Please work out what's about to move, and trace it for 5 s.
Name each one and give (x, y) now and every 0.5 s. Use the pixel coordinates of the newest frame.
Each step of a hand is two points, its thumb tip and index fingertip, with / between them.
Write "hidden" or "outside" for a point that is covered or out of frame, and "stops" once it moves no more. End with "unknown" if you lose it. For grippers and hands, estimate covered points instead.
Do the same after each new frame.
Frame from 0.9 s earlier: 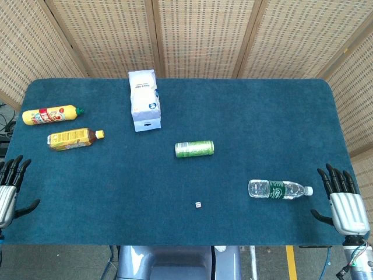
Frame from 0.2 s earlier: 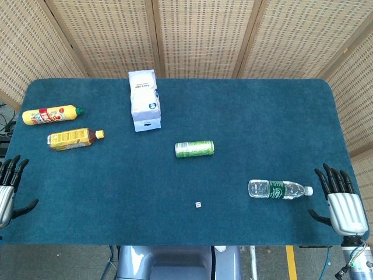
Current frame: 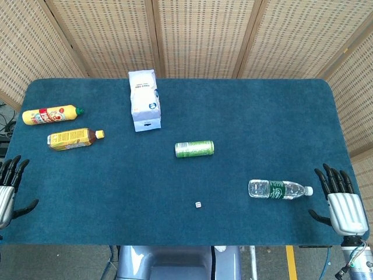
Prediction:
left robot hand: (38, 200)/(29, 160) (38, 201)/(29, 160) (39, 201)/(30, 161) (41, 202)/(33, 162) (42, 202)/(35, 162) (43, 202)/(36, 163) (44, 202)/(37, 163) (44, 202)/(38, 163) stops
right robot hand: (309, 210)/(315, 169) (308, 211)/(314, 170) (278, 218)/(274, 191) (247, 232)/(239, 210) (226, 231)/(216, 212) (211, 227)/(202, 209) (203, 221)/(193, 203) (198, 215)/(188, 197) (197, 210)/(188, 194) (197, 208)/(192, 197) (198, 208)/(193, 198)

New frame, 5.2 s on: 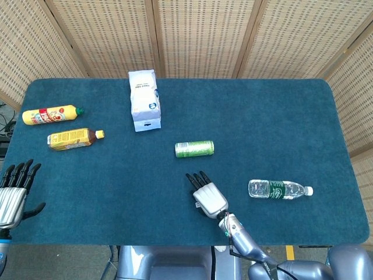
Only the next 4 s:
small white die: (198, 205) (198, 205) (198, 205) (198, 204) (200, 194) (208, 179) (198, 205) (197, 213) (198, 213)
left robot hand: (45, 204)/(40, 164) (45, 204)/(41, 165) (45, 204)/(41, 165) (45, 204)/(40, 165) (46, 204)/(43, 166) (50, 207)/(48, 168) stops
right robot hand: (198, 208)/(194, 198) (199, 208)/(195, 199) (199, 208)/(196, 201) (199, 207)/(195, 199) (205, 195)/(200, 184) (219, 174)/(214, 156) (234, 173)/(229, 153) (268, 196)/(261, 161) (296, 207)/(295, 172)

